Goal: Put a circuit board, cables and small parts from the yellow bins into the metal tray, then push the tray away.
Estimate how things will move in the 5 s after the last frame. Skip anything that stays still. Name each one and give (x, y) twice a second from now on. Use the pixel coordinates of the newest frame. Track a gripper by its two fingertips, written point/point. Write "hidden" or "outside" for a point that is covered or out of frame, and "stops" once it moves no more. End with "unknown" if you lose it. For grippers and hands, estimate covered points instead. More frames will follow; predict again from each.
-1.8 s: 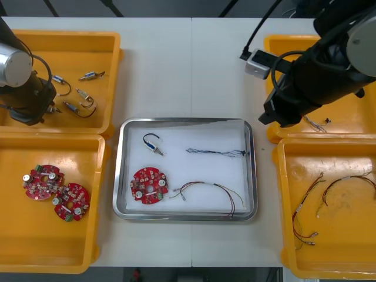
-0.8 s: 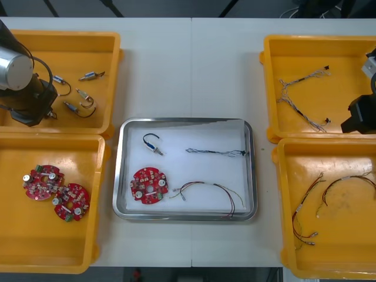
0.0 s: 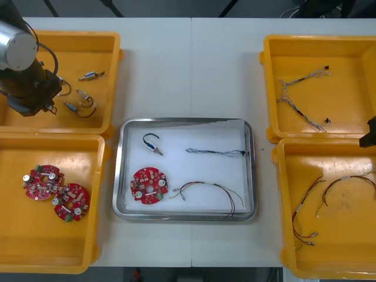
small silver solenoid with black wire: (46, 106) (65, 105) (83, 105) (132, 112) (163, 135) (167, 145) (166, 149) stops
left gripper: (42, 107)/(48, 101) (60, 107)/(66, 100) (78, 106)/(84, 100) (126, 112)/(132, 106) (158, 135)/(164, 129) (162, 145)/(168, 139) (160, 149)/(167, 143) (150, 148)/(165, 135) (79, 127)/(98, 113) (32, 137)/(47, 125) outside
right gripper: outside outside outside outside outside outside outside outside outside (321, 151)/(324, 135) (291, 157)/(295, 140)

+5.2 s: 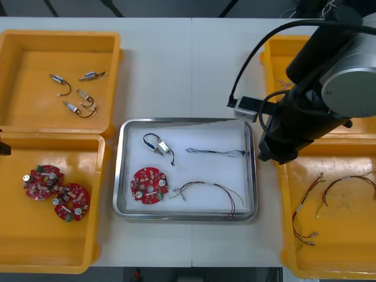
small silver solenoid with black wire: (166, 149) (166, 149) (166, 149) (166, 149) (166, 149) (166, 149) (167, 142) (171, 124) (177, 100) (180, 80) (182, 64)
metal tray with white liner: (185, 169) (185, 169) (185, 169) (185, 169) (185, 169) (185, 169) (186, 162) (191, 143) (196, 118) (198, 97) (199, 78)
round red circuit board: (149, 185) (149, 185) (149, 185) (149, 185) (149, 185) (149, 185) (151, 178) (156, 158) (161, 131) (165, 110) (167, 93)
small silver solenoid with black wire: (152, 145) (152, 145) (152, 145) (152, 145) (152, 145) (152, 145) (154, 139) (159, 121) (165, 97) (168, 78) (169, 62)
black and white twisted cable: (217, 153) hidden hidden hidden (217, 153) (217, 153) (217, 146) (221, 128) (226, 106) hidden hidden
red, black and yellow cable: (209, 194) (209, 194) (209, 194) (209, 194) hidden hidden hidden hidden hidden hidden (220, 92)
right gripper: (271, 161)/(276, 143) (230, 189)/(233, 170) (212, 205)/(215, 186) (198, 220)/(201, 200) (199, 224)/(201, 205) (197, 223)/(199, 210) (198, 213)/(198, 208) (202, 191)/(202, 186) (205, 163)/(205, 158) (207, 140)/(208, 135) (208, 120)/(209, 115)

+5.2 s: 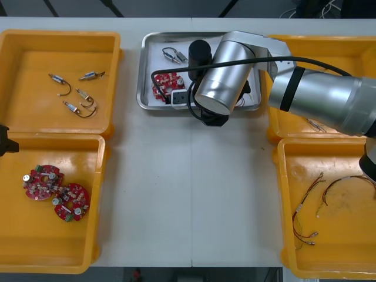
small silver solenoid with black wire: (182, 58) (173, 45) (173, 35) stops
metal tray with white liner: (199, 71) (191, 56) (190, 46) stops
round red circuit board: (168, 86) (159, 71) (159, 61) stops
small silver solenoid with black wire: (170, 56) (162, 43) (162, 33) stops
red, black and yellow cable: (220, 92) hidden hidden hidden hidden hidden (210, 68) stops
right gripper: (209, 112)/(209, 107) (201, 94)/(201, 89) (200, 82)/(200, 78) (200, 88)/(202, 76) (202, 95)/(204, 80) (241, 94)/(244, 78) (280, 92)/(283, 76) (329, 110)/(332, 94) (362, 139)/(365, 123) outside outside

